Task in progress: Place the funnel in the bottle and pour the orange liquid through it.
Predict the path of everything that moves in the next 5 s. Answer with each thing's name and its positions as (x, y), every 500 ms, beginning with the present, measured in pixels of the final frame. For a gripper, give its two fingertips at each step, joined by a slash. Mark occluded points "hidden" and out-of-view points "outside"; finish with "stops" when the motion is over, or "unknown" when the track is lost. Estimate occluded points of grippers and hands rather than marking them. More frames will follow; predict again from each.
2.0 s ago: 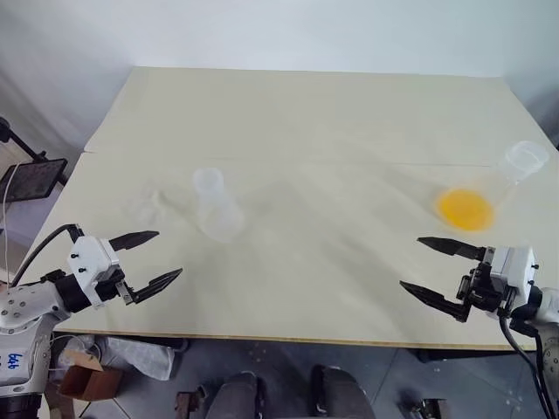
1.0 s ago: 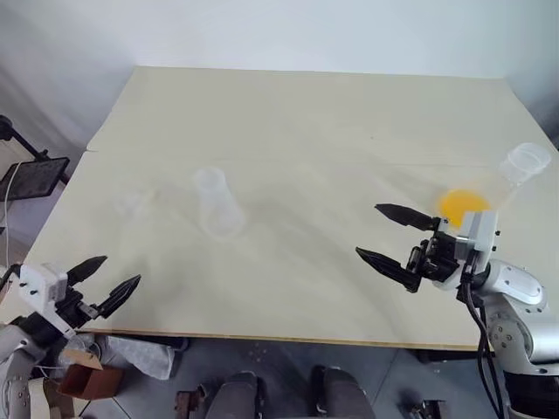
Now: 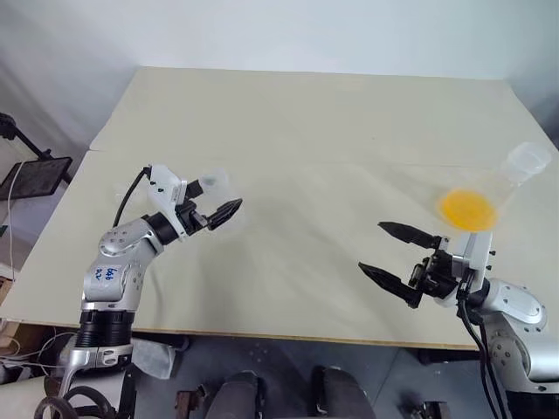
translucent plastic conical flask: (221, 208) (234, 203) (302, 205) (345, 209) (336, 208) stops
clear plastic funnel: (137, 201) (137, 201) (143, 201) (147, 202) (137, 201) (137, 201) (137, 201) (137, 201) (138, 201) (151, 192) (208, 148)
tall clear plastic bottle: (493, 187) (500, 190) (503, 190) (507, 192) (494, 187) (487, 185) (495, 189) (493, 187) (494, 188) stops
left gripper: (216, 180)/(243, 199) (229, 176)/(246, 191) (305, 177)/(319, 197) (355, 179)/(366, 209) (293, 165)/(305, 201) (149, 215)/(180, 237) (69, 261)/(112, 271) (106, 221)/(145, 227) (138, 208)/(161, 212) (158, 201)/(165, 203) (200, 159)/(203, 163)
right gripper: (358, 263)/(377, 224) (359, 271)/(382, 233) (381, 283)/(413, 249) (396, 286)/(434, 257) (385, 275)/(419, 242) (351, 264)/(373, 223) (339, 269)/(353, 226) (341, 272)/(355, 230) (341, 273)/(357, 232) (345, 274)/(364, 234) (361, 275)/(382, 236)

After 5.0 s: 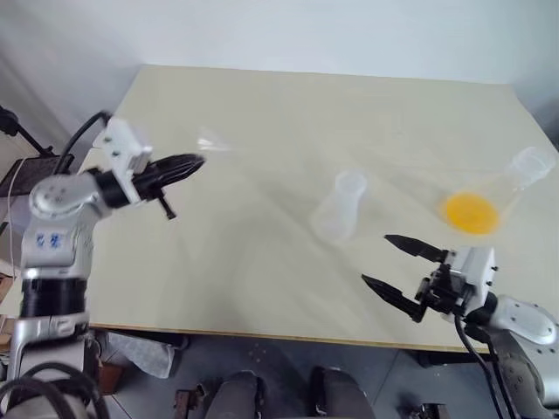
clear plastic funnel: (212, 145) (316, 143) (335, 153) (342, 164) (348, 176) (348, 176) (348, 176) (350, 177) (347, 177) stops
left gripper: (203, 156)/(205, 161) (301, 148)/(302, 153) (322, 147)/(320, 164) (331, 144)/(323, 179) (330, 147)/(320, 197) (274, 173)/(279, 213) (232, 191)/(249, 224) (235, 191)/(254, 224) (239, 189)/(258, 223) (243, 186)/(261, 222) (243, 185)/(262, 221)
right gripper: (362, 275)/(383, 236) (381, 285)/(413, 250) (384, 286)/(418, 252) (384, 283)/(419, 250) (392, 278)/(431, 248) (453, 252)/(502, 236) (501, 227)/(554, 222) (491, 185)/(538, 187) (491, 162)/(535, 169) stops

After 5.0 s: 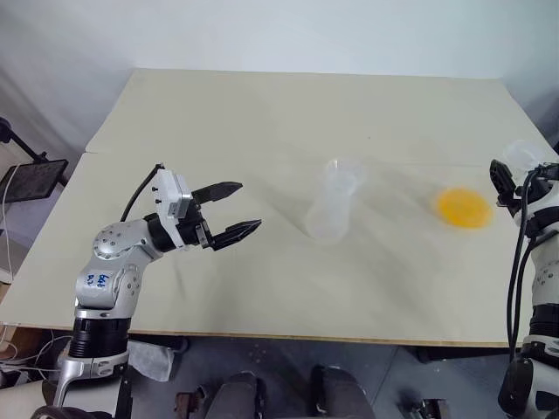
tall clear plastic bottle: (490, 185) (491, 172) (432, 155) (424, 150) (424, 136) (417, 128) (411, 119) (413, 117) (414, 116) stops
right gripper: (493, 160)/(531, 168) (494, 148)/(531, 157) (419, 138)/(453, 125) (389, 143)/(419, 116) (379, 149)/(403, 118) (372, 153)/(388, 122) (366, 157)/(374, 126) (367, 159)/(374, 128) stops

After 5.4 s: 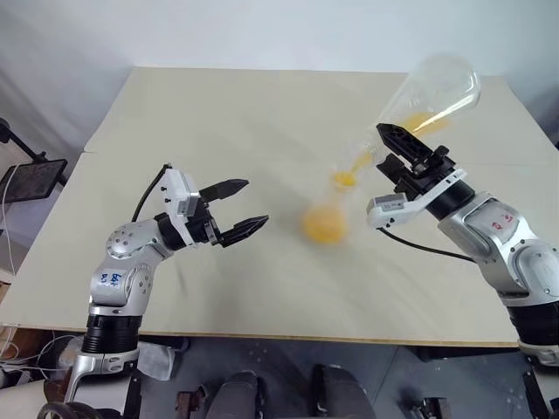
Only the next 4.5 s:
tall clear plastic bottle: (418, 111) (419, 106) (420, 102) (435, 111) (453, 123) (472, 135) (501, 166) (508, 189) stops
left gripper: (249, 182)/(269, 216) (253, 183)/(271, 219) (254, 182)/(273, 218) (254, 181)/(273, 217) (255, 179)/(273, 217) (255, 178)/(273, 216) (257, 179)/(275, 215) (259, 178)/(277, 215) (247, 191)/(264, 228) (237, 209)/(252, 244)
right gripper: (371, 155)/(377, 125) (372, 154)/(377, 123) (372, 152)/(377, 121) (399, 141)/(414, 114) (432, 127)/(460, 107) (465, 114)/(507, 100) (499, 136)/(545, 134) (511, 152)/(557, 159) (502, 213)/(544, 201) (466, 257)/(503, 229)

